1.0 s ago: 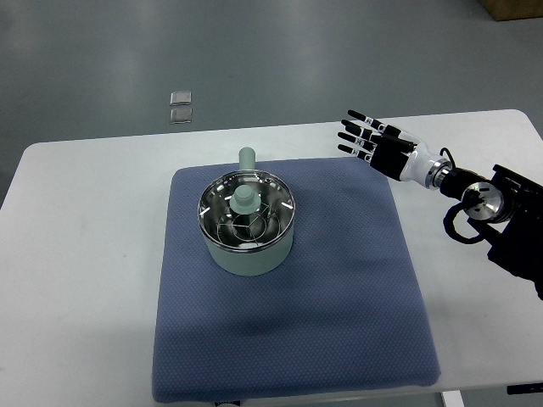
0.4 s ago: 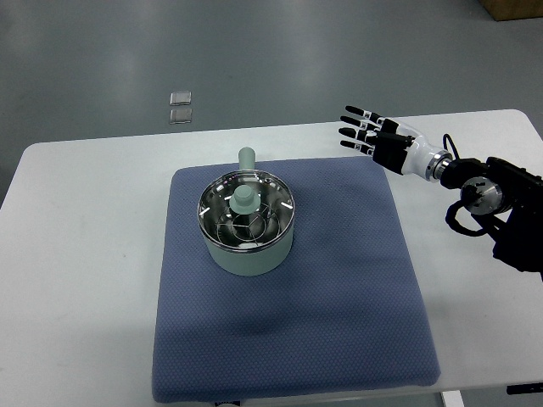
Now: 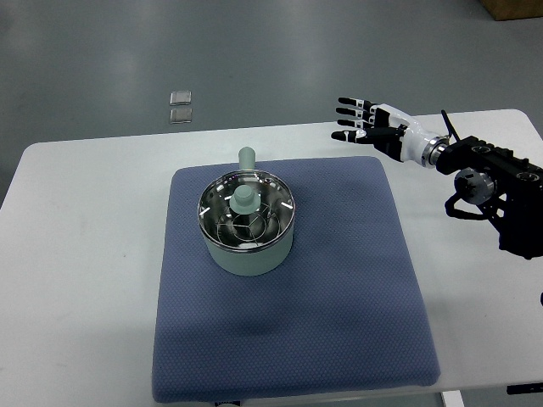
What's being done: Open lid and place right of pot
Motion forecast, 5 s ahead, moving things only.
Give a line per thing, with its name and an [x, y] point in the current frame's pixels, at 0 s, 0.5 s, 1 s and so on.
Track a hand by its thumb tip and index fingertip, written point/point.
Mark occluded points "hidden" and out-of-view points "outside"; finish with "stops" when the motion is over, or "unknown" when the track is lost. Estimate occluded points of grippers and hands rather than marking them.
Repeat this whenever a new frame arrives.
black and white robot hand: [333, 136]/[338, 122] [290, 151]/[270, 99] [271, 177]/[220, 128] [252, 206]/[184, 179] [255, 208]/[193, 188] [257, 205]/[202, 190] [259, 202]/[211, 191] [261, 199]/[221, 193] [255, 199]/[227, 197] [252, 198]/[228, 197] [256, 194]/[232, 193]

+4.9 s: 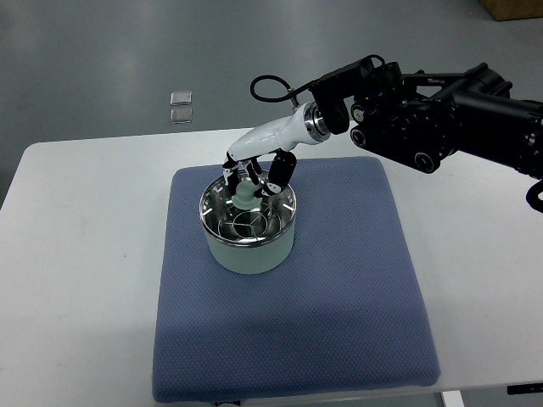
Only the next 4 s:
glass lid with green knob: [248, 205] [245, 204] [264, 186] [283, 168] [313, 171] [334, 198] [340, 216] stops
black and white robot hand: [256, 194]/[232, 193] [253, 192]/[229, 191] [273, 173]/[249, 171] [292, 154]/[268, 151] [323, 158]/[299, 154] [344, 187]/[322, 181] [352, 204]/[325, 192] [324, 176]/[310, 113] [338, 133]/[335, 121]

